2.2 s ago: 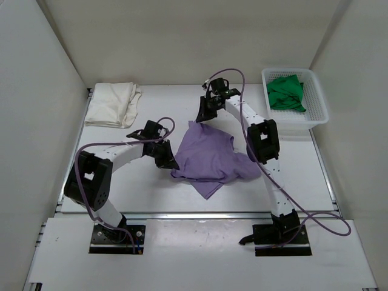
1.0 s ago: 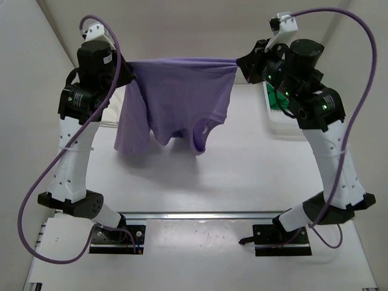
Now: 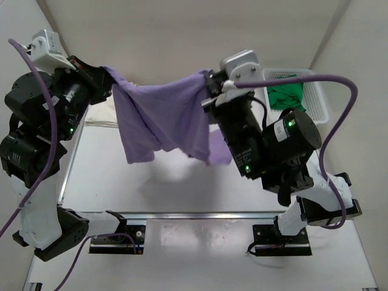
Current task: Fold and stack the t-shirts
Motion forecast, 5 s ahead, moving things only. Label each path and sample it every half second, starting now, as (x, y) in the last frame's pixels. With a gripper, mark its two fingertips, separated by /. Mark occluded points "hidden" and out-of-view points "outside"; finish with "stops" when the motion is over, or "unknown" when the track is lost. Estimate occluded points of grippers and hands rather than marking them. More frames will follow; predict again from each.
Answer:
purple t-shirt: (170, 119) (192, 135) (193, 153) (193, 154) (193, 154) (193, 154) (196, 151) (200, 149) stops
robot's left gripper: (114, 69)/(114, 69) (160, 84)/(160, 84) (145, 96)/(160, 88) (137, 147)/(158, 144) (149, 166)/(168, 167) (162, 167)/(163, 167) (161, 151)/(161, 151) (137, 102)/(150, 94) (115, 156)/(133, 148) (135, 160)/(138, 159) (137, 155)/(141, 151)
robot's right gripper: (209, 71)/(209, 71) (247, 64)/(247, 64) (239, 81)/(245, 82) (233, 143)/(234, 143) (232, 191)/(239, 192) (230, 188)/(237, 190) (236, 181)/(236, 181) (251, 170)/(251, 170) (247, 163)/(249, 164) (245, 175)/(248, 176) (247, 180)/(253, 182)

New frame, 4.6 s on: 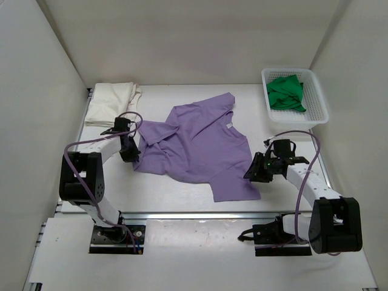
robot's left gripper: (137, 160)/(138, 160) (130, 162)/(141, 150) (123, 160)/(139, 148) (129, 157)/(142, 154) (134, 137)/(134, 137) (131, 141)/(131, 141) (142, 158)/(145, 156) (130, 148)/(137, 143) (128, 180)/(129, 179) (128, 175)/(132, 172) (125, 177)/(131, 171)
robot's right gripper: (245, 177)/(249, 178) (248, 180)/(253, 182) (249, 181)/(255, 183) (248, 182)/(254, 184) (254, 180)/(254, 180) (253, 170)/(253, 170) (255, 165)/(255, 165) (256, 161)/(256, 161) (255, 175)/(255, 175) stops

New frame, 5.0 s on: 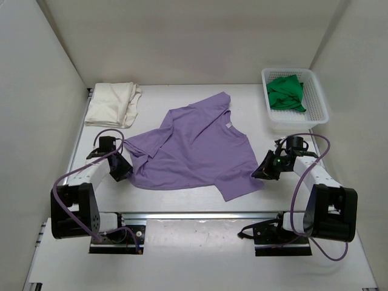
purple t-shirt: (198, 152) (198, 152) (198, 152) (200, 152) (200, 152) (200, 152) (200, 152) (200, 152) (201, 132) (209, 124) (210, 116)
robot's left gripper: (125, 177)/(132, 171) (130, 175)/(130, 175) (134, 179)/(134, 179) (147, 170)/(147, 170) (151, 174)/(151, 174) (150, 172)/(150, 172) (151, 174)/(151, 174) (151, 177)/(151, 177) (145, 138)/(145, 138) (93, 55)/(93, 55) (123, 68)/(123, 68)
robot's right gripper: (252, 175)/(252, 175) (251, 176)/(254, 178) (262, 175)/(269, 181) (262, 177)/(267, 182) (252, 173)/(262, 175) (260, 178)/(268, 182) (261, 186)/(266, 190) (260, 185)/(260, 185) (266, 151)/(266, 151) (302, 64)/(302, 64) (258, 62)/(258, 62)

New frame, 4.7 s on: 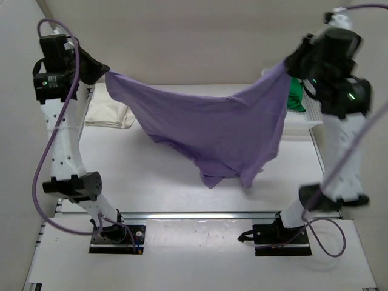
purple t-shirt: (213, 123) (208, 111) (203, 100) (186, 119) (189, 137) (193, 155) (194, 154) (194, 148) stops
robot's left gripper: (108, 67)/(108, 67) (114, 54)/(114, 54) (93, 27)/(93, 27) (126, 131)/(126, 131) (126, 169)/(126, 169) (124, 190)/(124, 190) (131, 175)/(131, 175) (129, 158)/(129, 158) (124, 162)/(131, 156) (127, 171)/(131, 168) (126, 188)/(132, 181)
robot's right gripper: (287, 59)/(287, 59) (268, 40)/(268, 40) outside (251, 121)/(251, 121) (274, 175)/(274, 175) (268, 193)/(268, 193) (261, 156)/(261, 156) (259, 131)/(259, 131) (250, 130)/(250, 130) (262, 148)/(267, 150) (267, 173)/(271, 178)

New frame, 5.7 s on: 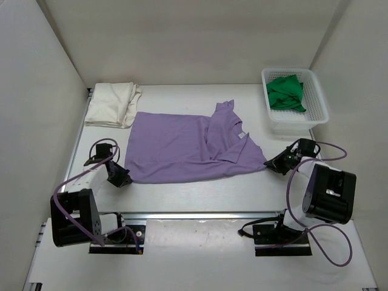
purple t-shirt: (194, 148) (200, 151) (201, 152) (201, 152) (201, 152) (201, 152) (201, 152) (202, 154) (203, 163) stops
robot's left gripper: (130, 182)/(130, 182) (128, 190)/(129, 189) (134, 163)/(137, 161) (138, 170)/(139, 169) (138, 174)/(139, 173) (137, 174)/(138, 173) (134, 175)/(137, 173) (134, 180)/(137, 178) (138, 194)/(140, 192) (148, 116)/(148, 115) (144, 120)/(150, 116)
robot's right gripper: (265, 164)/(265, 164) (273, 177)/(276, 181) (262, 156)/(262, 156) (243, 168)/(246, 171) (241, 168)/(243, 170) (239, 156)/(239, 156) (231, 141)/(234, 144) (247, 177)/(247, 177) (251, 188)/(251, 189) (246, 157)/(246, 157) (248, 141)/(248, 141)

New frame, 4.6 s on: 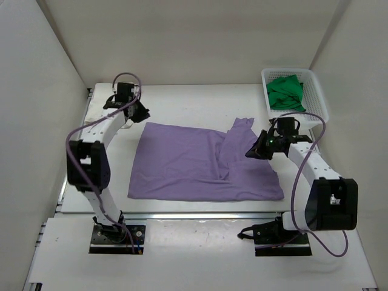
purple t-shirt: (204, 165) (204, 165) (204, 165) (204, 165) (204, 165) (204, 165) (203, 165) (198, 164) stops
robot's left gripper: (147, 117)/(149, 115) (143, 118)/(150, 114) (142, 125)/(148, 122) (143, 124)/(151, 120) (145, 122)/(151, 119) (142, 123)/(148, 120) (148, 122)/(148, 122) (135, 128)/(135, 128) stops
robot's right gripper: (246, 154)/(246, 154) (247, 141)/(247, 141) (250, 117)/(252, 119) (246, 117)/(248, 118) (247, 118)/(249, 119) (246, 119)/(249, 120) (248, 119)/(250, 121) (254, 117)/(256, 118) (239, 108)/(243, 110) (236, 109)/(241, 111) (229, 110)/(229, 111)

